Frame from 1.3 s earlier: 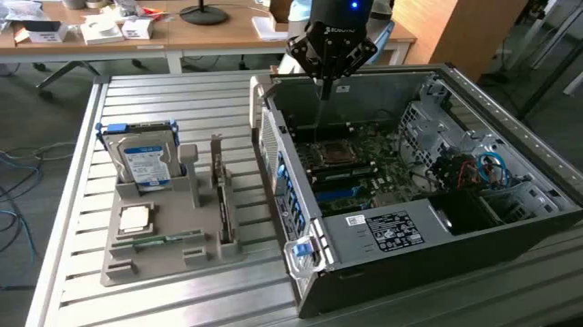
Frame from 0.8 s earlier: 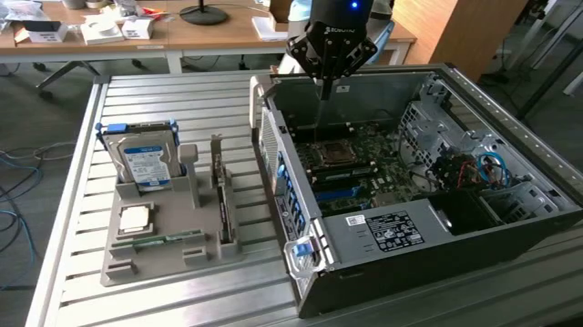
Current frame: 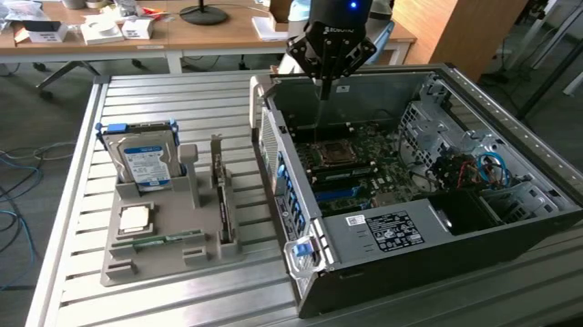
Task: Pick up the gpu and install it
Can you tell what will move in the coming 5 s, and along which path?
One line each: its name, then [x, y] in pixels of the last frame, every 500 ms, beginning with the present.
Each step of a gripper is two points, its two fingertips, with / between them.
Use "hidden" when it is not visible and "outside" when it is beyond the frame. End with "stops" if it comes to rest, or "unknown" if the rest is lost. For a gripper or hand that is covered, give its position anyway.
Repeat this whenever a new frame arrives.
gripper: [321, 94]/[321, 94] [318, 95]/[318, 95] [314, 95]/[314, 95] [308, 95]/[308, 95] [302, 96]/[302, 96] [295, 97]/[295, 97] [287, 97]/[286, 97] [278, 98]/[278, 98] [269, 99]/[269, 99] [259, 100]/[259, 100] [249, 102]/[248, 102]

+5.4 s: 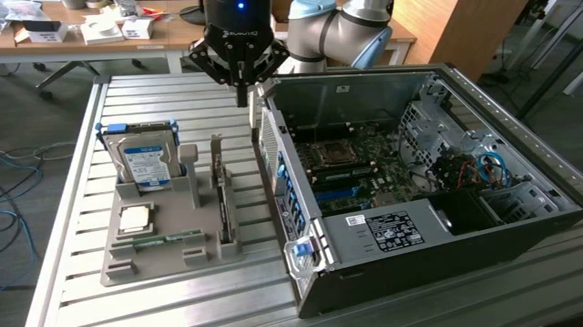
gripper: [242, 103]/[242, 103] [233, 104]/[233, 104] [225, 105]/[224, 105] [218, 106]/[217, 106] [212, 107]/[211, 107] [208, 107]/[208, 107] [208, 107]/[208, 107] [208, 110]/[208, 110] [209, 115]/[208, 115] [209, 119]/[209, 119] [209, 123]/[209, 123]

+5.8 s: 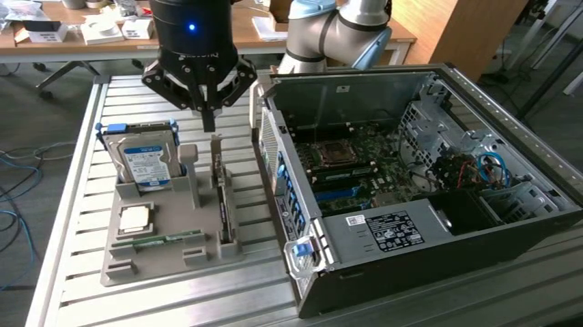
gripper: [209, 127]/[209, 128] [209, 130]/[209, 130] [209, 131]/[209, 131] [209, 131]/[209, 131] [210, 131]/[209, 131] [215, 131]/[203, 131] [219, 130]/[199, 132] stops

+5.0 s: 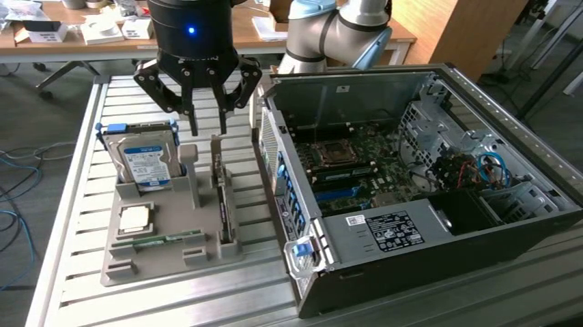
gripper: [222, 130]/[196, 131] [222, 130]/[196, 131] [222, 130]/[196, 131] [222, 130]/[196, 131] [222, 131]/[197, 133] [222, 134]/[197, 136] [222, 137]/[198, 139] [223, 139]/[198, 141] [223, 141]/[198, 143] stops

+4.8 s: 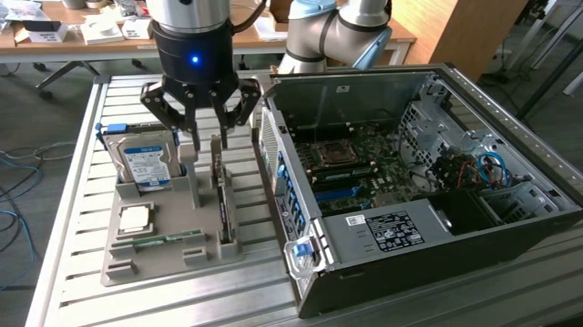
gripper: [223, 144]/[199, 146] [223, 147]/[199, 148] [223, 150]/[200, 152] [224, 152]/[200, 154] [224, 154]/[200, 156] [224, 156]/[201, 158] [224, 158]/[201, 160] [224, 160]/[201, 162] [224, 162]/[202, 164] stops

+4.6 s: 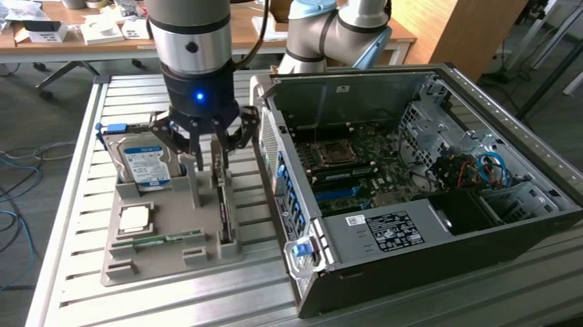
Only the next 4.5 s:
gripper: [225, 164]/[202, 166] [225, 165]/[202, 167] [225, 167]/[203, 169] [225, 169]/[203, 171] [225, 172]/[203, 174] [225, 174]/[204, 176] [226, 177]/[204, 179] [226, 178]/[204, 180] [228, 178]/[207, 180] [230, 179]/[209, 181]

